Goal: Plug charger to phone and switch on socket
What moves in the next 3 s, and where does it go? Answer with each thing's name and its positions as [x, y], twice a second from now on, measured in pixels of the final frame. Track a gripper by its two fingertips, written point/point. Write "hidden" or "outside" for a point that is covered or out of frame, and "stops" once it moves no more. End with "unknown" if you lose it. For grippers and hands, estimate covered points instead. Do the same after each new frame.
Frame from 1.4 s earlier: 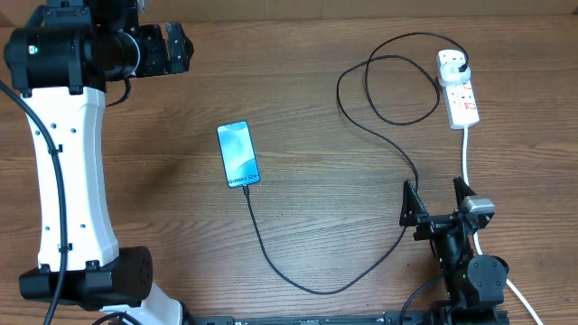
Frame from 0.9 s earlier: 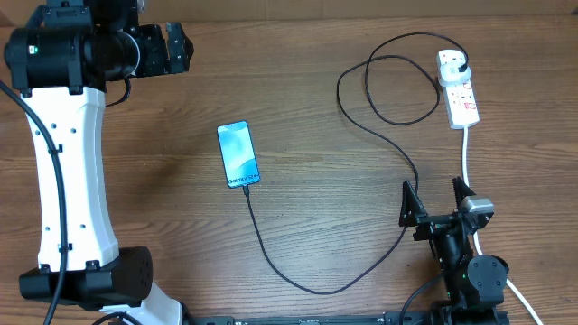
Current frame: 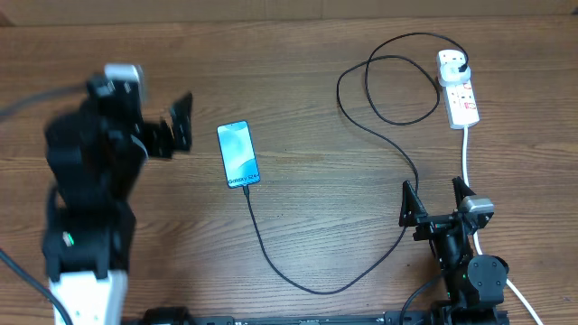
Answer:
robot's left gripper: [128, 97]/[186, 103] [140, 166]/[194, 169] [140, 191]/[190, 187] stops

